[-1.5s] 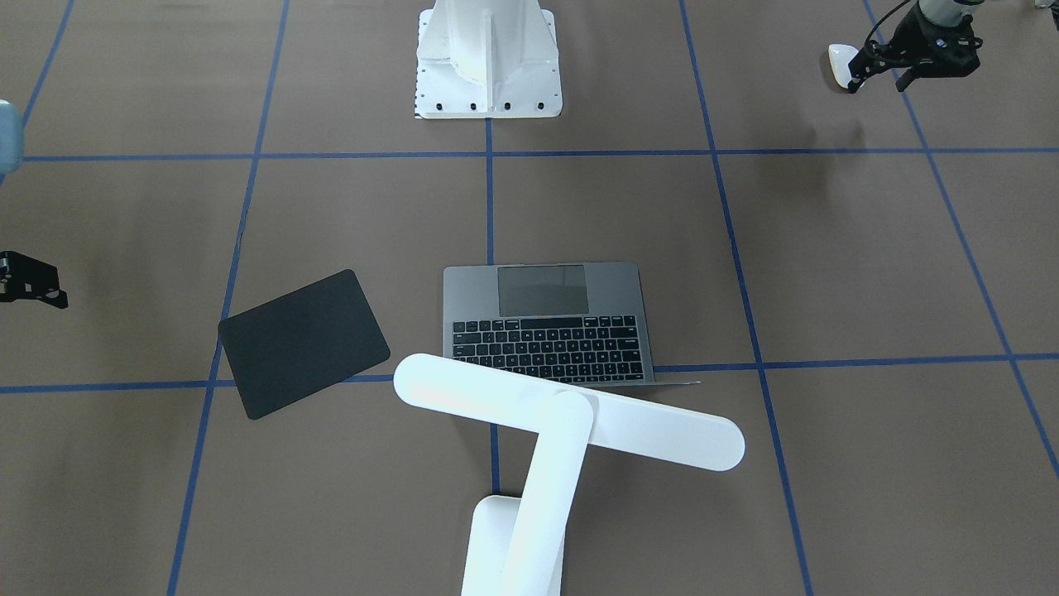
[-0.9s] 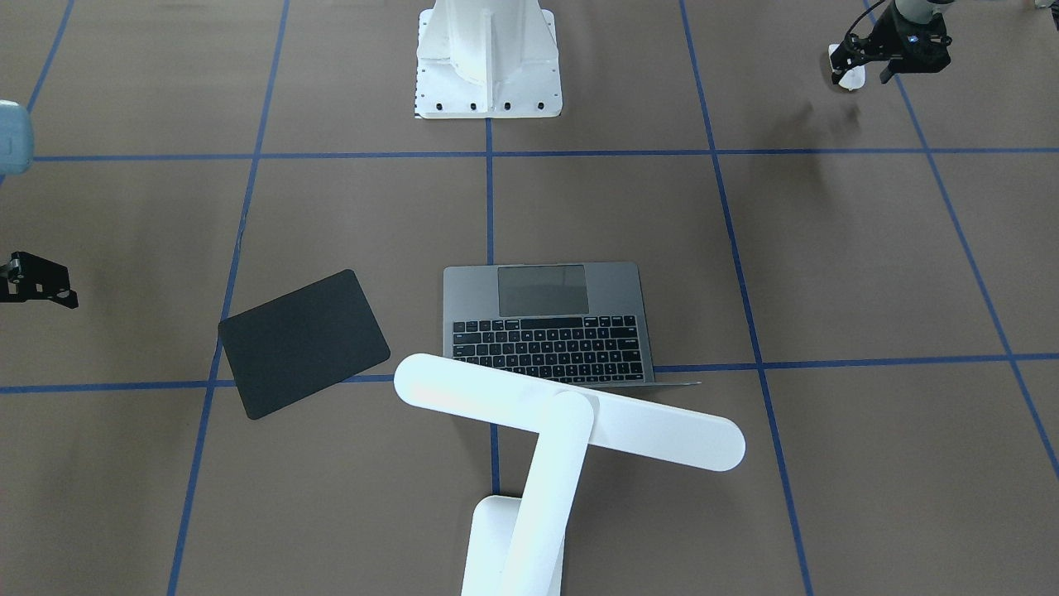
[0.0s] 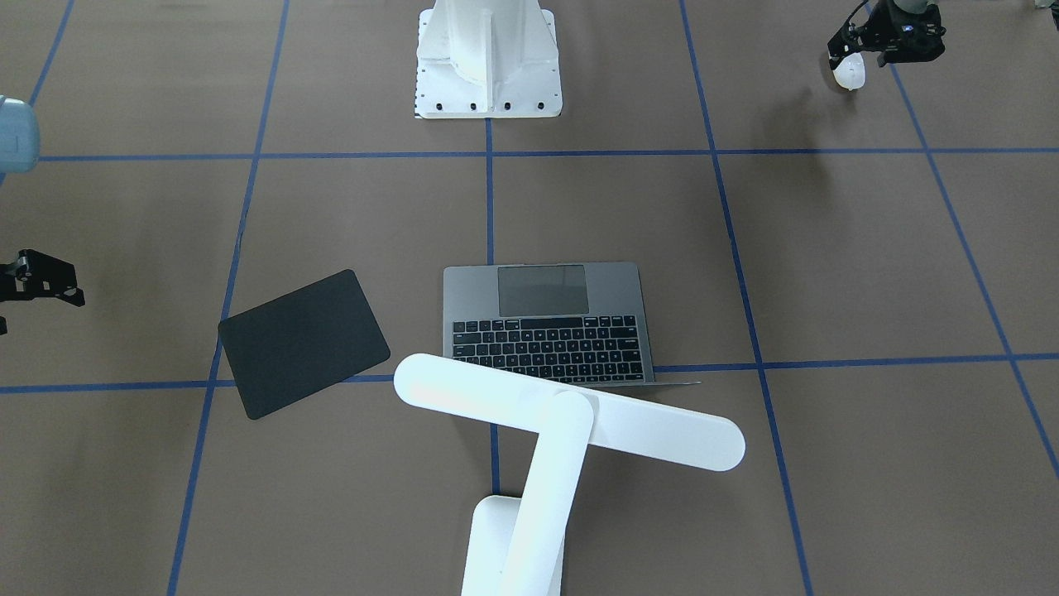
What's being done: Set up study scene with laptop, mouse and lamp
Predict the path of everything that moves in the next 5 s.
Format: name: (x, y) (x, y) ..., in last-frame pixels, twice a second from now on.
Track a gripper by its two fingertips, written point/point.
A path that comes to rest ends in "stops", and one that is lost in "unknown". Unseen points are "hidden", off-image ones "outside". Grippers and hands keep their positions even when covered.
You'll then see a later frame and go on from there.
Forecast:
white computer mouse: (847, 66) (847, 66) (847, 66) (847, 66) (847, 66) (846, 65) (839, 57) (832, 49) (821, 44) (793, 47) (742, 73)
robot's left gripper: (877, 66)/(832, 68) (871, 62)/(827, 65) (872, 65)/(830, 68) (864, 67)/(823, 69) (860, 66)/(823, 67) (859, 65)/(825, 66) (855, 64)/(827, 65) (846, 52)/(818, 52) (830, 40)/(802, 39) (799, 48)/(773, 42) (750, 74)/(725, 66)
robot's right gripper: (79, 300)/(7, 327) (80, 299)/(8, 326) (83, 299)/(12, 326) (84, 299)/(13, 326) (88, 298)/(17, 326) (91, 298)/(21, 326) (93, 298)/(22, 326) (93, 298)/(23, 326) (103, 298)/(34, 325) (108, 310)/(40, 336) (110, 317)/(41, 343)

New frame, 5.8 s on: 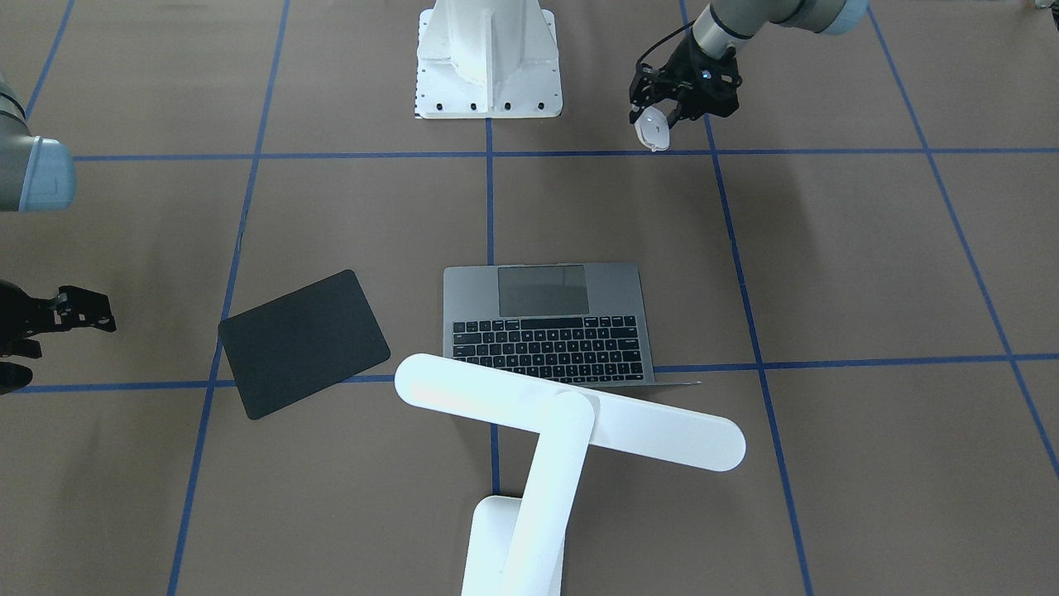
white computer mouse: (652, 127) (552, 178) (458, 227) (413, 260) (367, 292) (340, 311) (337, 309) stops
robot's left gripper: (658, 133)/(628, 124) (570, 167)/(536, 162) (469, 232)/(431, 232) (393, 287)/(353, 290) (367, 304)/(326, 309) (364, 312)/(324, 317) (359, 308)/(319, 313) (356, 298)/(316, 302) (355, 294)/(311, 298) (348, 290)/(295, 291) (369, 282)/(311, 282)
robot's right gripper: (111, 325)/(42, 350) (106, 328)/(36, 353) (101, 330)/(30, 355) (100, 331)/(30, 355) (101, 331)/(30, 356) (101, 330)/(30, 355) (100, 330)/(29, 355) (98, 331)/(26, 355) (95, 332)/(23, 357) (94, 333)/(22, 358) (79, 337)/(5, 361)

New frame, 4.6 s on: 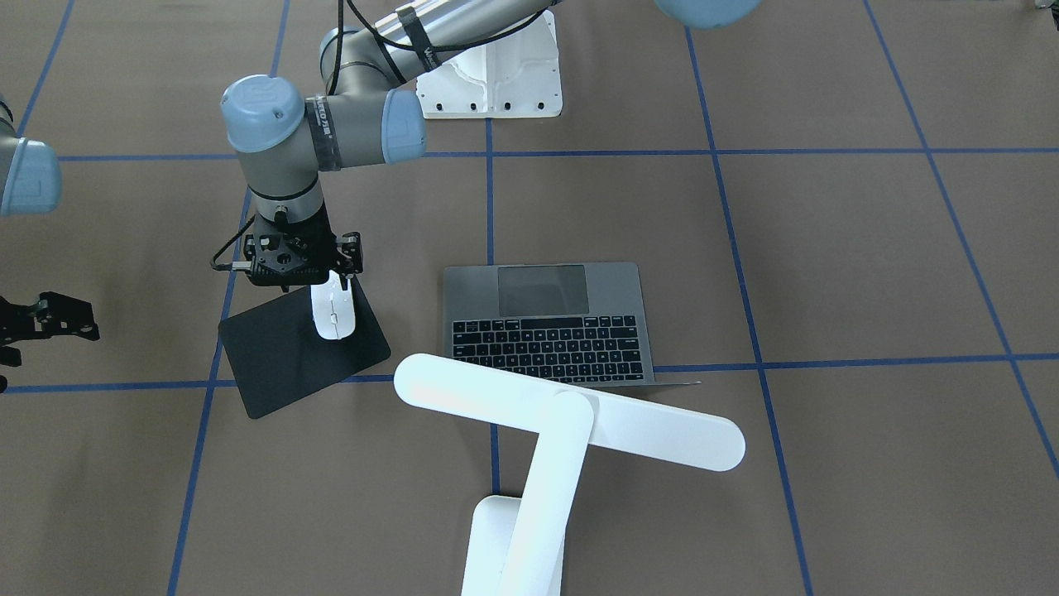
robot's left gripper: (343, 288)/(289, 289) (392, 280)/(332, 280) (603, 283)/(538, 273) (874, 320)/(806, 300) outside/(1004, 295) outside/(1042, 289) outside/(1053, 286) outside outside outside outside
robot's right gripper: (93, 333)/(21, 358) (73, 338)/outside (55, 341)/outside outside outside outside outside outside outside outside outside

